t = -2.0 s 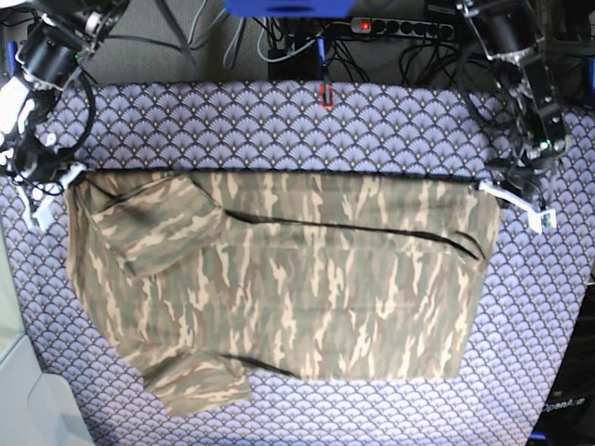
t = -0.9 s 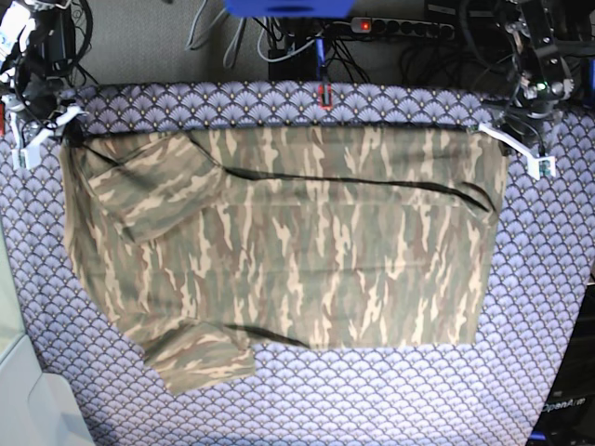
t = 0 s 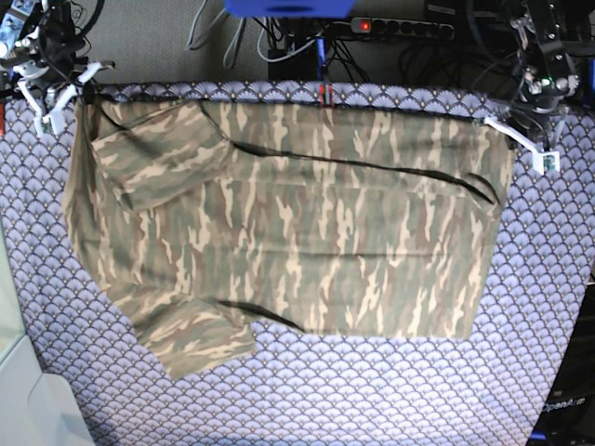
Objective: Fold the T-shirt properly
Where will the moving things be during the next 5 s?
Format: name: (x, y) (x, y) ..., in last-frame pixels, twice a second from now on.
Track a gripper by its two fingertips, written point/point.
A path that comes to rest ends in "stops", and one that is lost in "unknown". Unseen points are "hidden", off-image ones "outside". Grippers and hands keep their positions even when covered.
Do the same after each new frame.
robot's left gripper: (511, 144)/(509, 144) (514, 140)/(505, 141) (525, 145)/(502, 147) (525, 144)/(501, 146) (530, 167)/(506, 169) (544, 251)/(520, 256) (518, 298)/(493, 299) (506, 290)/(484, 292) (494, 285)/(472, 286) stops
robot's right gripper: (93, 94)/(90, 95) (99, 96)/(83, 99) (81, 82)/(55, 83) (61, 94)/(33, 97) (35, 169)/(5, 173) (107, 254)/(78, 268) (124, 287)/(99, 295) (112, 295)/(86, 297) (108, 288)/(83, 287) (122, 286)/(97, 286) (121, 287)/(97, 288)

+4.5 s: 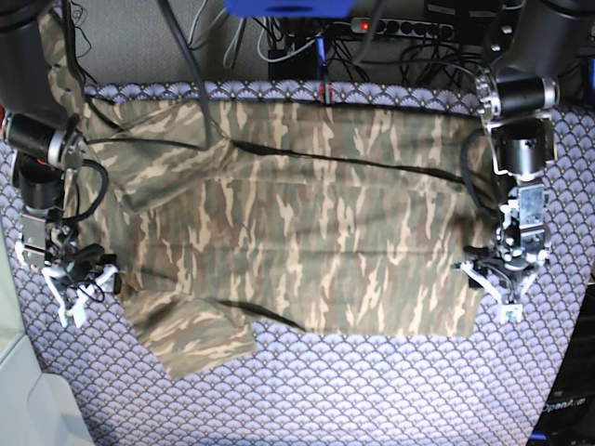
camouflage T-shirt: (278, 226) (278, 226) (278, 226) (278, 226) (278, 226) (278, 226) (278, 226) (278, 226) (278, 226) (278, 221) (278, 207)
robot's left gripper: (496, 285)/(474, 286) (495, 285)/(473, 286) (495, 284)/(473, 285) (499, 295)/(476, 295) (511, 334)/(472, 336) (495, 333)/(458, 338) (486, 299)/(454, 305) (472, 300)/(440, 305) (460, 301)/(457, 301) (476, 296)/(474, 297) (483, 283)/(480, 283)
robot's right gripper: (122, 286)/(97, 286) (121, 287)/(97, 288) (120, 283)/(115, 284) (96, 288)/(94, 288) (105, 274)/(104, 275) (106, 275)/(104, 275) (106, 274)/(104, 275) (106, 272)/(104, 273) (109, 271)/(107, 272) (101, 271)/(100, 271) (87, 251)/(85, 251)

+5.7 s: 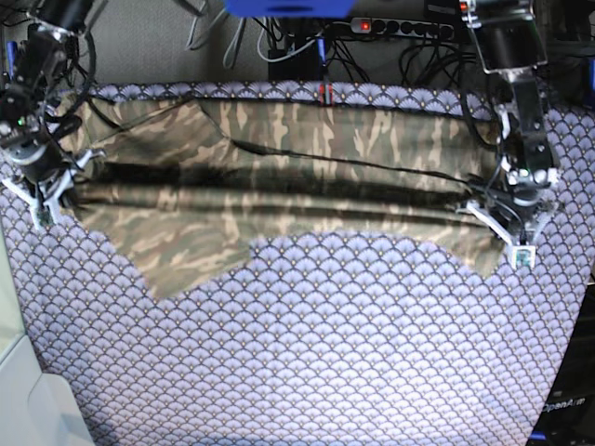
camouflage T-shirt: (278, 180) (277, 172) (277, 163) (277, 160) stops
robot's left gripper: (501, 238)/(499, 238) (503, 210)/(501, 210) (521, 199)/(519, 199) (517, 174)/(515, 174) (510, 160)/(508, 160) (525, 155)/(500, 156) stops
robot's right gripper: (71, 203)/(69, 204) (77, 169)/(75, 170) (82, 157)/(80, 158) (80, 151)/(78, 152) (86, 135)/(83, 136) (93, 123)/(76, 129) (74, 121)/(56, 125) (38, 156)/(18, 160) (121, 219)/(94, 234) (146, 237)/(121, 248) (170, 232)/(146, 242)

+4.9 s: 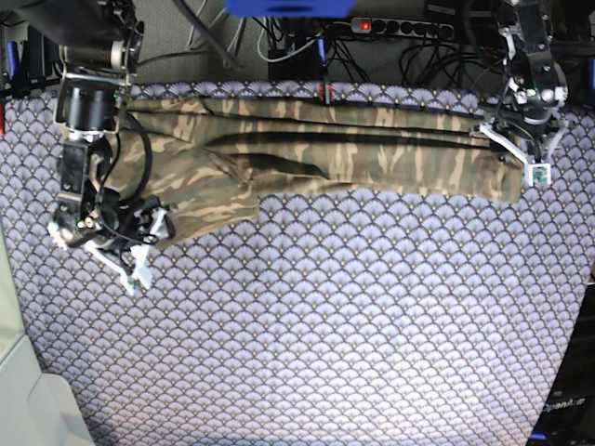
camouflage T-shirt: (277, 156) (278, 155) (280, 154) (281, 153) (284, 151) (286, 149) (286, 149) (286, 151) (285, 154) (282, 154) (280, 159)
robot's left gripper: (523, 156)/(497, 157) (523, 156)/(497, 157) (523, 157)/(497, 158) (523, 161)/(498, 162) (524, 161)/(498, 162) (524, 160)/(498, 161) (530, 160)/(496, 161) (519, 175)/(484, 176) (482, 178)/(477, 177) (480, 170)/(476, 170) (464, 204)/(460, 203)
robot's right gripper: (171, 232)/(147, 242) (167, 233)/(162, 235) (155, 244)/(153, 245) (144, 193)/(142, 194) (91, 173)/(89, 174) (99, 154)/(97, 155) (114, 135)/(109, 137) (115, 136)/(99, 141) stops

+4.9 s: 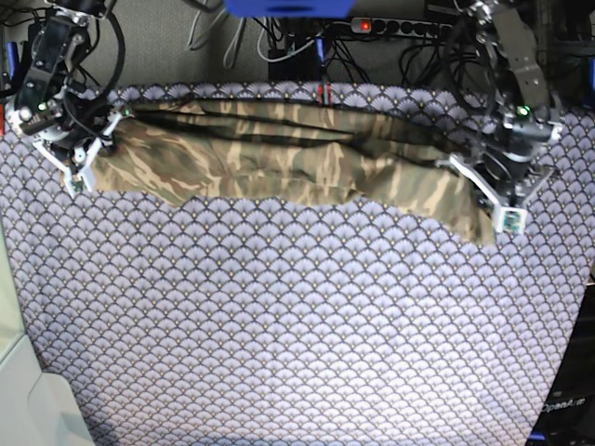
robot's left gripper: (476, 202)/(472, 201) (471, 202)/(467, 201) (505, 198)/(501, 198) (525, 188)/(477, 187) (513, 191)/(467, 192) (508, 196)/(462, 196) (478, 196)/(473, 196) (487, 194)/(482, 194) (485, 224)/(479, 223) (460, 227)/(455, 226) (506, 205)/(501, 204)

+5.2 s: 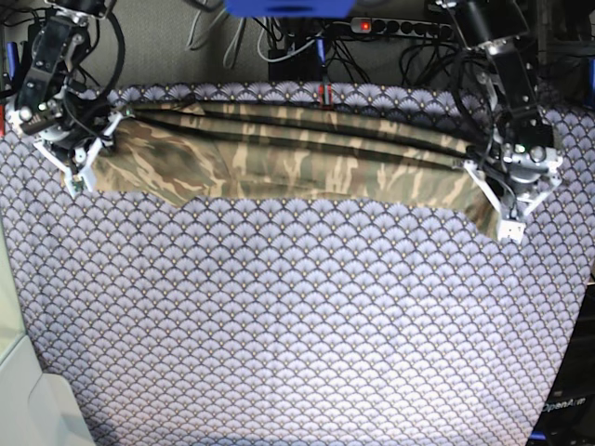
robot's left gripper: (502, 193)/(497, 192) (500, 191)/(495, 190) (524, 198)/(498, 193) (508, 182)/(481, 177) (534, 168)/(509, 165) (552, 173)/(526, 175) (527, 194)/(501, 194) (514, 191)/(489, 192) (510, 192)/(486, 194) (494, 195)/(491, 195) (503, 182)/(500, 182)

